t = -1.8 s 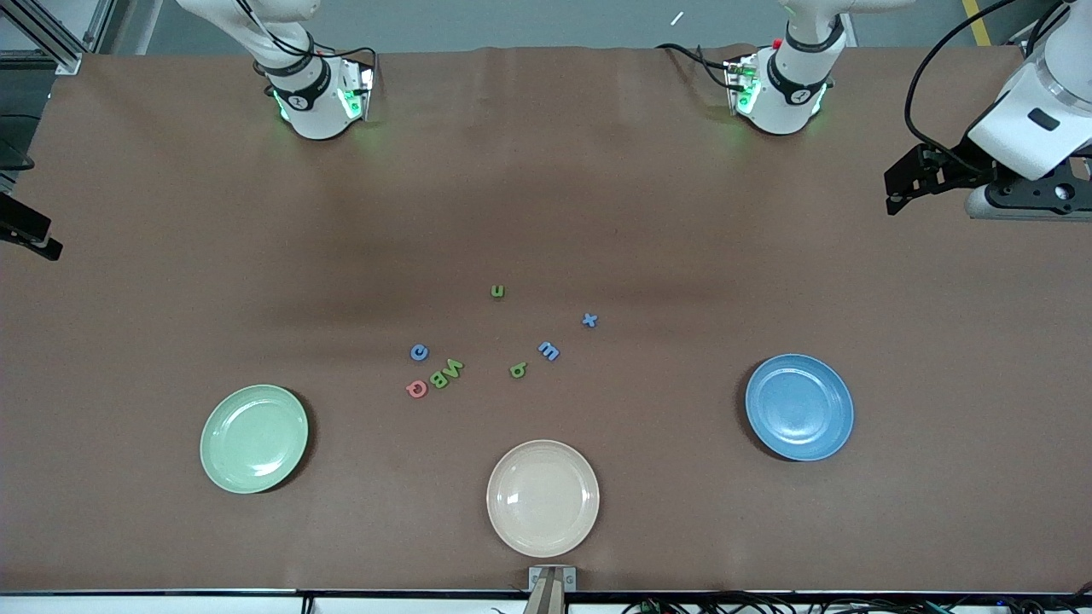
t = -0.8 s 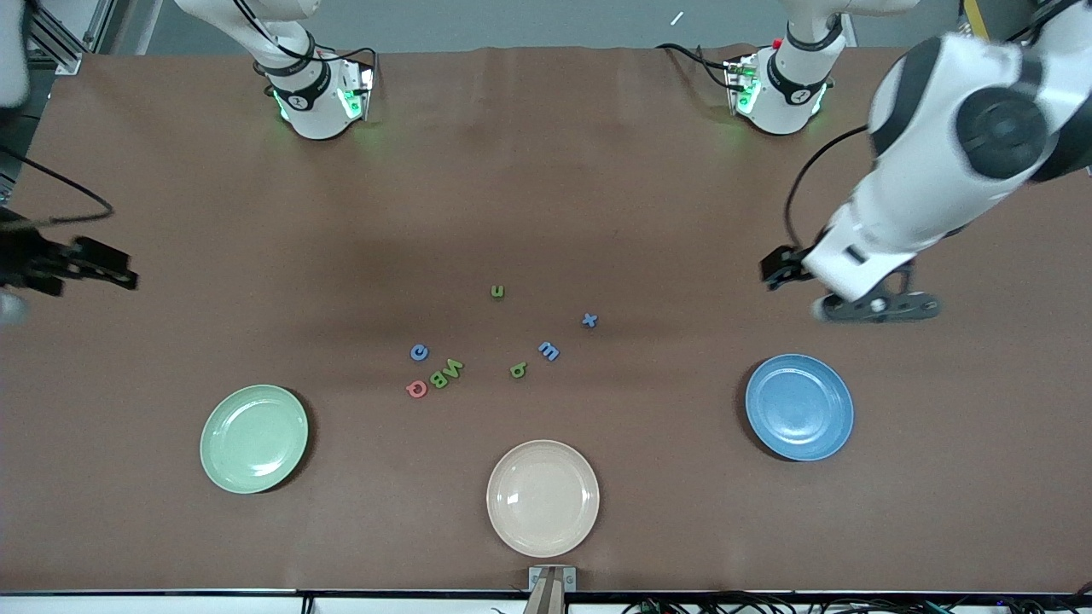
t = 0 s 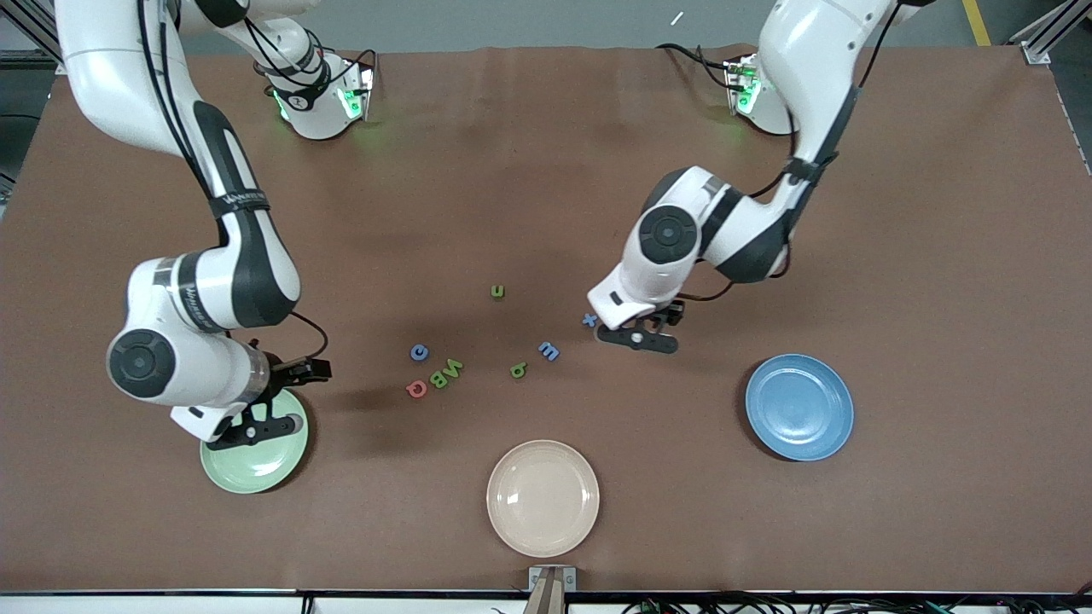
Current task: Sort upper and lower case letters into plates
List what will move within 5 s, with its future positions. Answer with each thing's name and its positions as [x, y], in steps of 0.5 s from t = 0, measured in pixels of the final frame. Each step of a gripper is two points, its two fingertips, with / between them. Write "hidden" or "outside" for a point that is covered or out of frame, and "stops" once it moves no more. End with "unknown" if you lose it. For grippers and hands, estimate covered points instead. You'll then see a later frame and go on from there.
blue letter G: [418, 353] hidden hidden [418, 353] [418, 353] hidden hidden hidden hidden hidden [276, 421]
blue letter x: [589, 319] hidden hidden hidden hidden hidden hidden hidden hidden [780, 401] [780, 401]
robot's left gripper: [609, 316]/[650, 324] [585, 315]/[617, 323] [577, 311]/[606, 319] [584, 316]/[596, 320] [646, 341]/[659, 343] [763, 380]/[778, 379] [760, 395]/[791, 392] [664, 375]/[702, 365] [563, 354]/[591, 332] [537, 356]/[560, 333] [538, 353]/[555, 337]
robot's right gripper: [274, 387]/[325, 375] [378, 360]/[424, 362] [383, 355]/[426, 359] [406, 346]/[443, 348] [409, 347]/[437, 349] [409, 351]/[427, 352] [386, 364]/[403, 364] [256, 412]/[276, 408] [248, 422]/[284, 414] [312, 417]/[348, 414] [387, 398]/[417, 407]

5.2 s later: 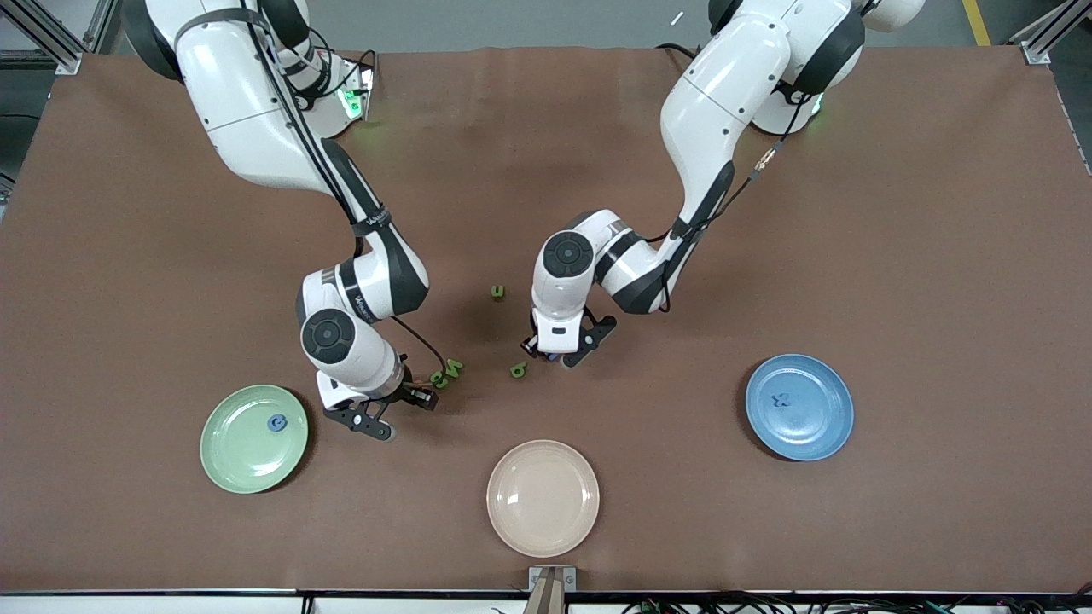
robot's left gripper: [538, 353]/[554, 337] [544, 350]/[555, 342] [597, 376]/[609, 368] [718, 410]/[733, 405] [787, 386]/[803, 384] [761, 373]/[802, 370] [688, 361]/[739, 361] [562, 361]/[604, 369] [518, 361]/[548, 375] [505, 368]/[530, 383] [505, 369]/[525, 381]
robot's right gripper: [398, 393]/[428, 404] [401, 390]/[429, 401] [401, 385]/[428, 396] [404, 386]/[422, 393] [393, 391]/[412, 397] [277, 429]/[300, 428] [250, 444]/[287, 440] [303, 421]/[340, 420] [383, 386]/[415, 395] [424, 370]/[454, 383] [425, 370]/[453, 383]

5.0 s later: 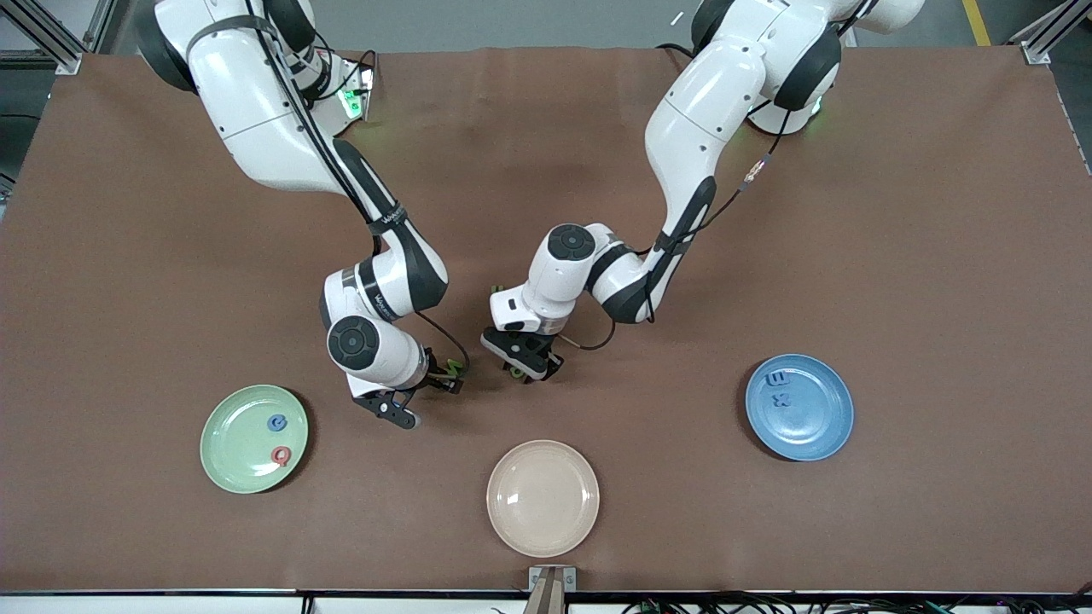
green lowercase letter b: [517, 370] [517, 370] hidden hidden hidden [793, 414] stops
robot's left gripper: [505, 369]/[525, 381] [509, 372]/[521, 380] [614, 403]/[628, 410] [720, 426]/[736, 432] [788, 418]/[806, 422] [754, 387]/[804, 398] [617, 322]/[662, 324] [519, 289]/[554, 285] [497, 287]/[522, 284] [487, 293]/[511, 291] [485, 296]/[508, 295]
robot's right gripper: [425, 370]/[453, 383] [429, 371]/[450, 381] [428, 375]/[443, 382] [337, 411]/[356, 412] [264, 427]/[290, 424] [297, 417]/[333, 416] [398, 380]/[431, 386] [432, 368]/[464, 375] [436, 364]/[464, 370] [444, 365]/[460, 368] [359, 400]/[378, 400]

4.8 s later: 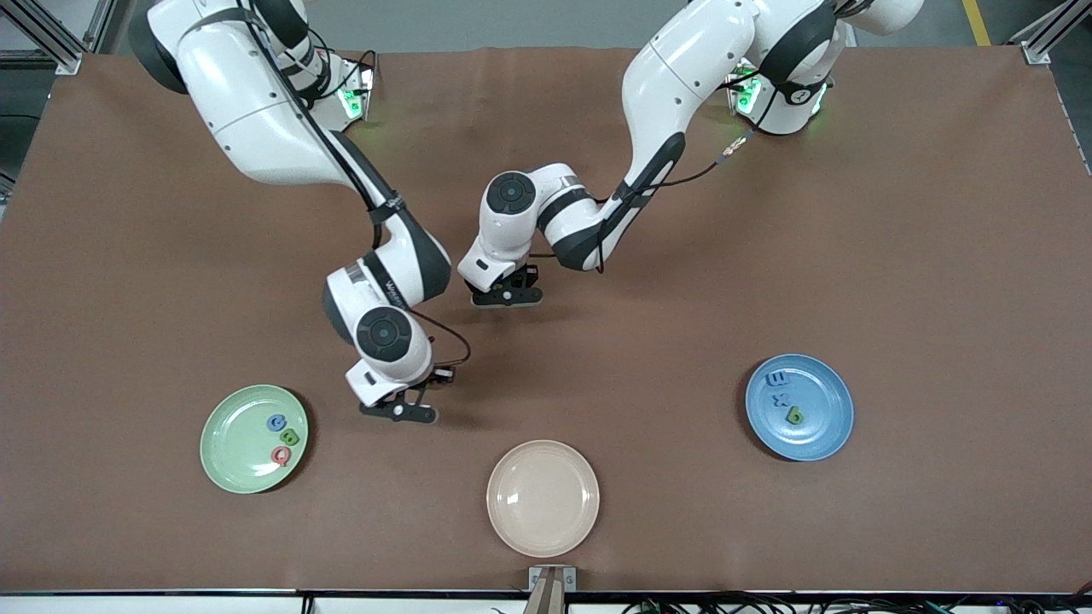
green letter u: hidden hidden [497, 292] hidden hidden hidden hidden [761, 394] stops
robot's left gripper: [484, 296]/[509, 294] [485, 293]/[504, 293] [487, 288]/[500, 289] [515, 316]/[528, 316] [625, 366]/[638, 361] [725, 384]/[737, 379] [763, 382]/[776, 379] [766, 383]/[799, 378] [777, 382]/[835, 375] [836, 320]/[905, 307] [889, 265]/[968, 259]
robot's right gripper: [416, 376]/[433, 378] [278, 420]/[297, 417] [209, 443]/[245, 437] [155, 456]/[217, 443] [133, 375]/[199, 366] [122, 269]/[191, 266] [82, 260]/[152, 261] [36, 220]/[114, 221] [46, 233]/[122, 235] [50, 239]/[124, 241] [59, 251]/[132, 253]

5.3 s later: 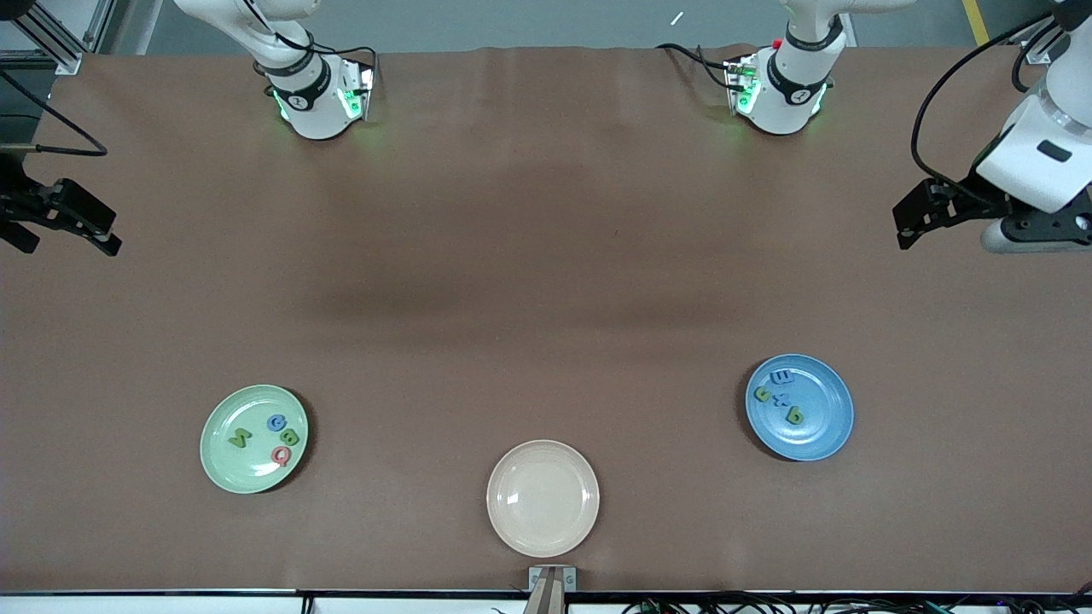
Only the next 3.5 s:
robot's left gripper: [904, 242]/[984, 240] [913, 223]/[994, 224] [942, 215]/[1026, 214] [955, 214]/[1038, 210] [955, 206]/[1038, 204] [948, 205]/[1030, 204] [914, 196]/[988, 199] [909, 197]/[984, 200]

